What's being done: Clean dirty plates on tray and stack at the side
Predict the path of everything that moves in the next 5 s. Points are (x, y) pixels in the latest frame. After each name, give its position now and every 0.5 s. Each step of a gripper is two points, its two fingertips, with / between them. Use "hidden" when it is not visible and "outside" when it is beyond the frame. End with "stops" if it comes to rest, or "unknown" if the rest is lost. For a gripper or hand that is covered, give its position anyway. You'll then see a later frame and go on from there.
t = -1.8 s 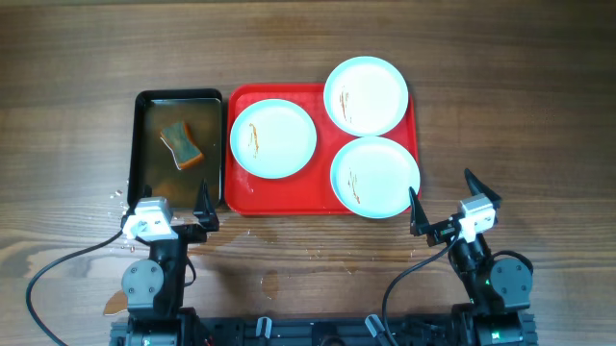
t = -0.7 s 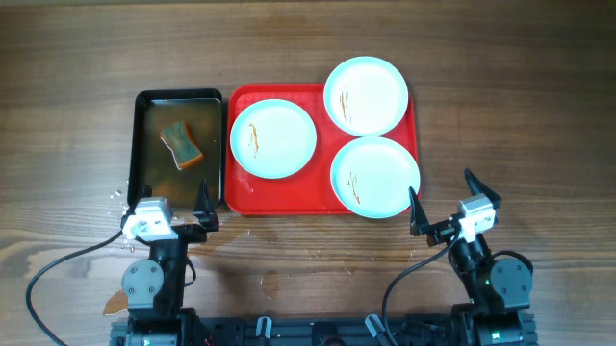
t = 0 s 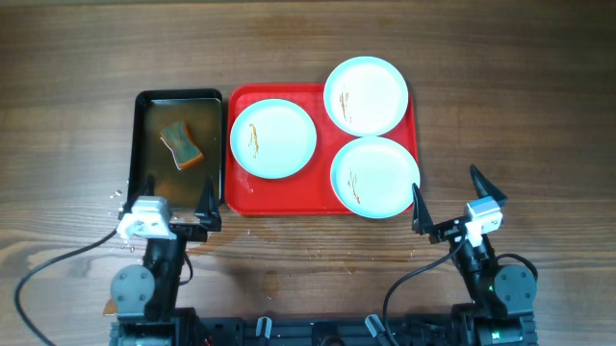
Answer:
green and orange sponge: (181, 145) (181, 145) (181, 145) (181, 145) (179, 137) (200, 129) (241, 130) (253, 136) (253, 136) (251, 150) (258, 163)
light blue plate: (273, 138) (273, 138) (273, 138) (273, 138) (273, 138) (273, 138) (272, 138) (270, 139) (270, 141) (270, 148) (270, 151)
robot's left gripper: (154, 175)/(207, 174) (144, 132)/(199, 126) (170, 139)/(212, 123) (165, 151)/(188, 136) (184, 145)/(184, 145) (207, 107)/(207, 107) (250, 114)/(250, 114) (255, 121)/(255, 121) (260, 148)/(261, 148) (244, 143)/(244, 143) (276, 143)/(276, 143)
robot's right gripper: (415, 184)/(468, 166) (413, 159)/(466, 136) (385, 66)/(428, 54) (311, 91)/(348, 88) (306, 96)/(343, 95) (300, 116)/(334, 117) (304, 135)/(319, 137) (309, 151)/(309, 151) stops

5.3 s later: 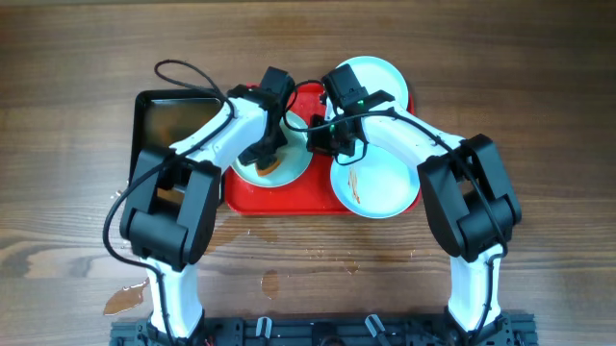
green and orange sponge: (267, 161) (257, 161) (274, 144) (267, 148) (256, 153) (249, 137) (201, 141) stops
light blue plate: (270, 149) (270, 143) (270, 141) (270, 141) (269, 140) (269, 137) (278, 127) (324, 86) (328, 67) (384, 73) (481, 122)
robot's left gripper: (256, 153)/(256, 153) (238, 149)/(238, 149) (279, 123)/(279, 123) (264, 137)/(264, 137) (244, 159)/(244, 159) (246, 137)/(246, 137) (194, 130)/(194, 130) (195, 124)/(195, 124) stops
robot's right gripper: (309, 148)/(310, 149) (309, 146)/(310, 147) (309, 146)/(309, 146) (309, 146)/(309, 146) (309, 146)/(309, 146) (309, 146)/(309, 146) (305, 145)/(305, 145) (364, 90)/(364, 90) (360, 84)/(360, 84) (383, 78)/(383, 78) (518, 150)/(519, 152)

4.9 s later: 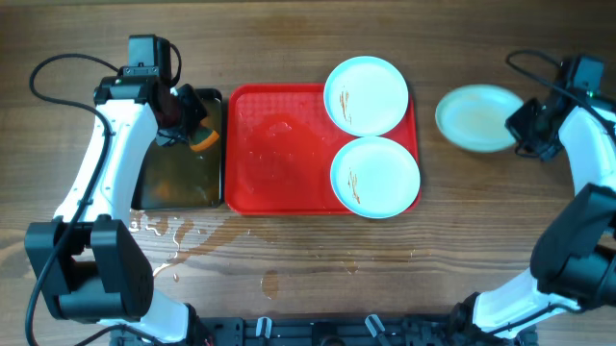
green and orange sponge: (201, 137) (202, 138) (202, 138) (202, 138) (202, 138) (209, 138) (228, 136) (244, 146) (255, 156) (264, 157) (268, 157)
light blue plate: (479, 118) (484, 130) stops
light blue plate: (375, 177) (376, 177) (365, 174) (335, 167) (305, 159) (285, 154) (279, 151) (268, 151) (270, 154) stops
robot's left gripper: (195, 124)/(195, 124) (195, 125)/(195, 125) (195, 125)/(196, 125) (195, 126)/(196, 126) (195, 126)/(196, 126) (207, 120)/(207, 120) (227, 118)/(227, 118) (247, 131)/(247, 131) (260, 154)/(260, 154) (242, 143)/(243, 143) (263, 147)/(263, 147)
robot's right gripper: (519, 138)/(519, 138) (449, 133)/(465, 145) (399, 178)/(413, 182) (411, 188)/(424, 191) (342, 180)/(342, 180) (316, 149)/(338, 156) (323, 155)/(332, 155) (302, 157)/(302, 157) (310, 158)/(310, 158) stops

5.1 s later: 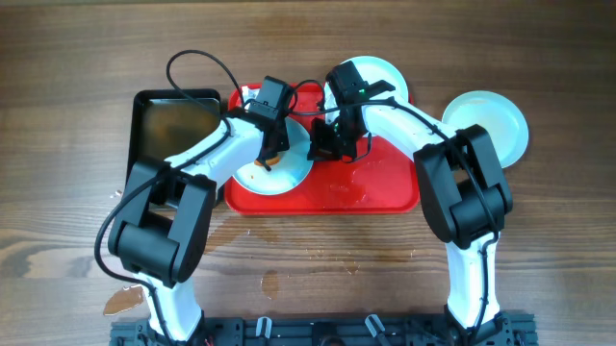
green and orange sponge: (269, 157) (277, 159) (272, 164) (262, 170) (256, 170) (258, 157) (252, 156) (241, 152) (221, 143) stops
light blue plate: (270, 155) (270, 155) (270, 154) (270, 153) (270, 153) (270, 152) (270, 148) (283, 137) (322, 111) (325, 87) (409, 107)
robot's left gripper: (264, 141)/(264, 141) (266, 163)/(266, 163) (245, 159)/(246, 159) (283, 139)/(284, 139) (284, 171)/(284, 171) (248, 147)/(248, 147) (247, 144)/(248, 144) (216, 107)/(216, 107) (205, 123)/(205, 123) (214, 126)/(214, 126) (215, 127)/(215, 126)
robot's right gripper: (310, 158)/(310, 158) (310, 158)/(310, 158) (309, 157)/(310, 157) (310, 157)/(310, 157) (309, 157)/(310, 157) (309, 157)/(310, 157) (309, 156)/(310, 157) (311, 147)/(312, 147) (371, 107)/(372, 106) (361, 96)/(361, 96) (467, 96)/(468, 96)

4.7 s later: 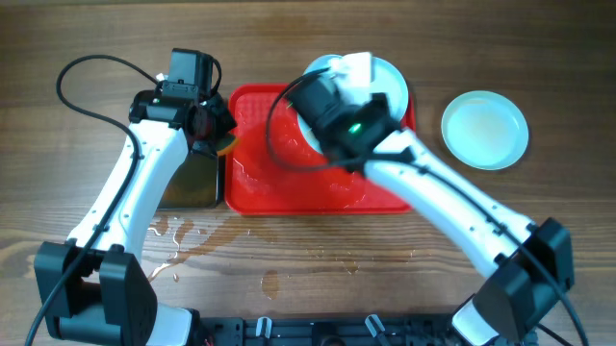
green and orange sponge: (224, 144) (224, 144) (224, 144) (224, 144) (224, 144) (224, 144) (232, 139) (252, 143) (279, 146) (275, 159) (274, 147)
light blue plate: (333, 105) (475, 109) (489, 126) stops
light blue plate: (366, 96) (366, 96) (366, 96) (357, 113) (344, 147) (331, 139) (302, 139) (290, 139) stops
robot's left gripper: (214, 127)/(215, 126) (214, 127)/(215, 126) (215, 127)/(215, 126) (215, 127)/(215, 127) (214, 127)/(215, 127) (214, 127)/(216, 126) (217, 130)/(218, 130) (253, 126)/(253, 126) (297, 155)/(297, 155) (263, 140)/(263, 140) (295, 139)/(295, 139)
robot's right gripper: (373, 100)/(374, 100) (544, 126)/(544, 127) (474, 103)/(495, 117) (393, 126)/(398, 128) (367, 143)/(391, 144) (368, 137)/(369, 137) (334, 140)/(344, 145) (330, 152)/(330, 152) stops

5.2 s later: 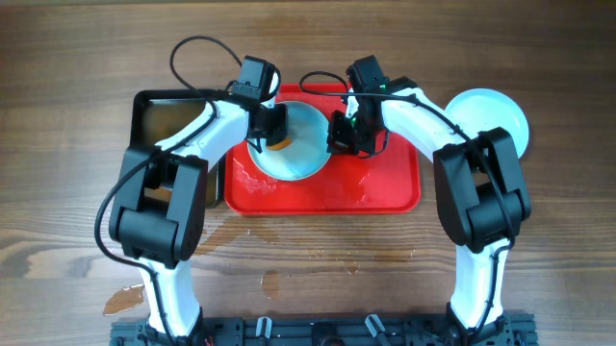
green and orange sponge: (276, 138) (292, 158) (267, 139) (296, 156) (282, 137) (260, 164) (248, 150) (235, 136) (234, 134) (235, 136) (238, 137)
robot's left gripper: (275, 128)/(275, 128) (297, 151)/(297, 151) (261, 131)/(261, 131) (303, 152)/(303, 152) (271, 122)/(273, 122) (263, 139)/(264, 139) (222, 121)/(223, 120) (223, 121)/(228, 119) (224, 113)/(229, 111) (232, 126)/(241, 124) (239, 129)/(239, 129)
robot's right gripper: (329, 150)/(329, 150) (329, 150)/(329, 150) (329, 150)/(329, 150) (329, 150)/(329, 150) (329, 149)/(329, 149) (327, 149)/(328, 149) (321, 142)/(328, 144) (359, 130)/(359, 130) (350, 117)/(366, 120) (333, 132)/(353, 135) (335, 132)/(350, 134)

